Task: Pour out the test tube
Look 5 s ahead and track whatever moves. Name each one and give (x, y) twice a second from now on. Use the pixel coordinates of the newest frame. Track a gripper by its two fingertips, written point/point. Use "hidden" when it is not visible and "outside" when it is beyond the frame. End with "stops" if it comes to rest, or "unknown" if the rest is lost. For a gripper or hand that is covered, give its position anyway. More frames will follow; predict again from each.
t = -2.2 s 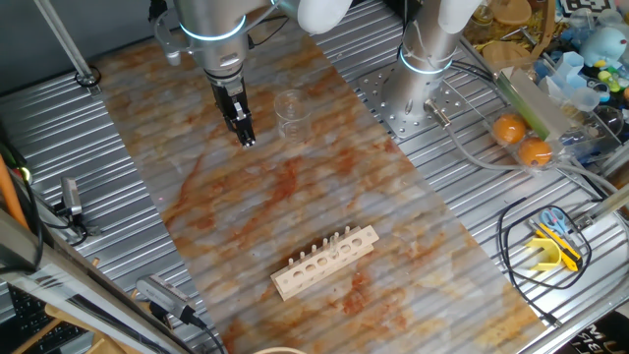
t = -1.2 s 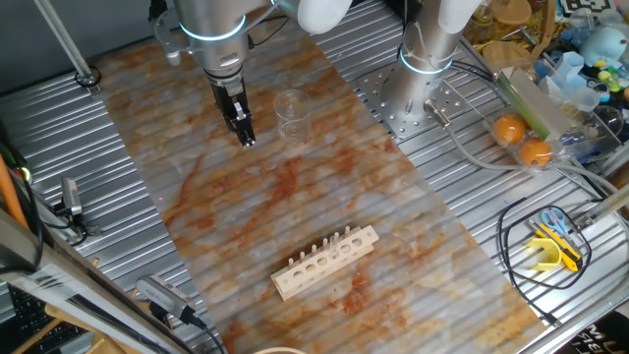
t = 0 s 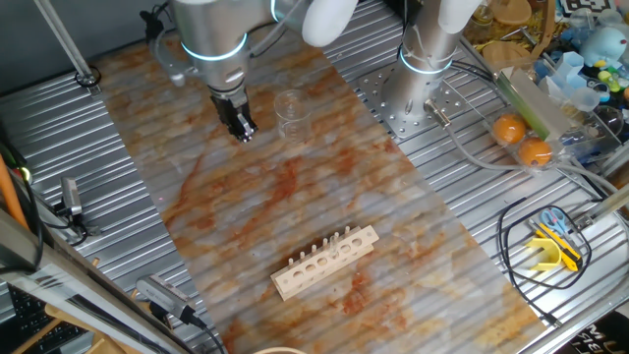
gripper: (243, 141)/(236, 131) (242, 147)/(242, 147) (249, 153)/(249, 153) (255, 158)/(255, 158) (257, 163)/(257, 163) (258, 164)/(258, 164) (258, 165)/(258, 165) stops

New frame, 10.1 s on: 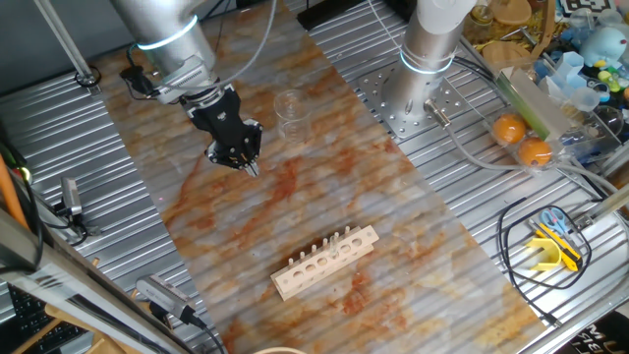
gripper: (254, 174)/(254, 174) (255, 173)/(255, 173) (254, 175)/(254, 175) (253, 175)/(253, 175) (253, 175)/(253, 175) (258, 176)/(258, 176) (279, 182)/(279, 182) (291, 189)/(287, 196) (297, 189)/(290, 203) stops

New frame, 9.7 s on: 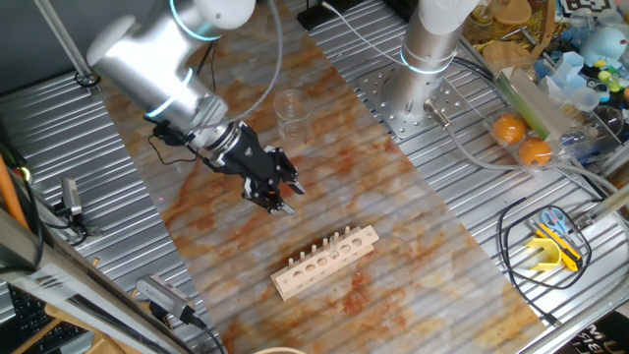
gripper: (302, 195)/(294, 211) (303, 197)/(294, 212) (302, 199)/(292, 214) (302, 197)/(294, 213) (319, 201)/(310, 216) (334, 202)/(325, 217) (332, 209)/(322, 224) (333, 218)/(323, 233) (334, 219)/(324, 233) (336, 221)/(325, 235) (337, 226)/(326, 240)

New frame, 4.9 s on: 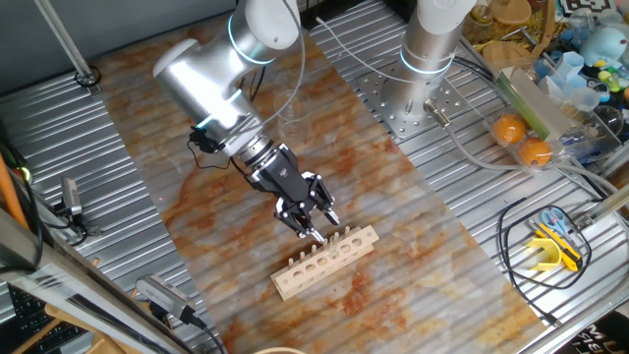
gripper: (337, 225)/(326, 239) (337, 226)/(326, 240) (337, 226)/(326, 240) (338, 226)/(326, 239) (336, 227)/(325, 240) (336, 230)/(324, 243) (339, 235)/(327, 248) (341, 237)/(330, 251) stops

